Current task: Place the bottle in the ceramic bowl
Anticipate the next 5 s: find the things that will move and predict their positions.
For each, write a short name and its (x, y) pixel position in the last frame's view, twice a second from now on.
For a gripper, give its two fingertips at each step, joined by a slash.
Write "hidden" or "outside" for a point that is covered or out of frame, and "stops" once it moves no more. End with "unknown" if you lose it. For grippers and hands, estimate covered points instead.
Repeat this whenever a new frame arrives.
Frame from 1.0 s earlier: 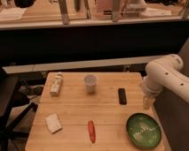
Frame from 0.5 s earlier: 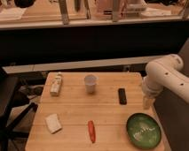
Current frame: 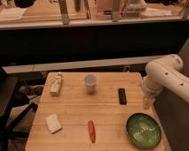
robot's right gripper: (146, 108)/(140, 87) (146, 108)/(140, 87) (146, 108)/(140, 87) (138, 103)/(131, 82) (131, 98)/(122, 78) (125, 93)/(115, 75) (118, 90)/(106, 73) (110, 88)/(97, 72) (104, 85)/(89, 71) (100, 83)/(84, 70) (95, 81)/(79, 69)

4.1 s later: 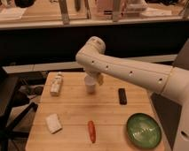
robot's right gripper: (103, 85)/(88, 71) (98, 82)/(82, 70) (94, 81)/(78, 69) (91, 79)/(74, 69) (88, 78)/(71, 69) (83, 77)/(66, 69) (80, 76)/(63, 69) (78, 75)/(60, 69) (75, 76)/(58, 70) (73, 77)/(55, 72) (72, 79)/(55, 74)

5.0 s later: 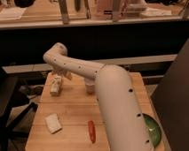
robot's right gripper: (72, 79)/(55, 74) (71, 81)/(54, 77) (70, 82)/(53, 79) (69, 83)/(53, 79) (70, 83)/(53, 80) (69, 83)/(53, 80) (68, 82)/(52, 79) (68, 81)/(51, 78) (67, 80)/(53, 77) (69, 79)/(54, 76) (70, 78)/(54, 75)

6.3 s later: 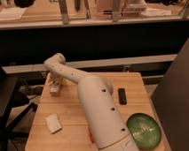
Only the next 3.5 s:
white labeled bottle: (56, 85) (57, 83) (57, 82) (60, 81) (64, 81) (68, 80) (73, 79) (77, 79)
robot's right gripper: (66, 84)/(51, 81) (64, 84)/(52, 82) (60, 81)/(56, 81) (62, 78)/(60, 78) (65, 78)/(63, 78) (70, 78)/(69, 77) (75, 77)/(74, 77) (80, 76)/(79, 76)

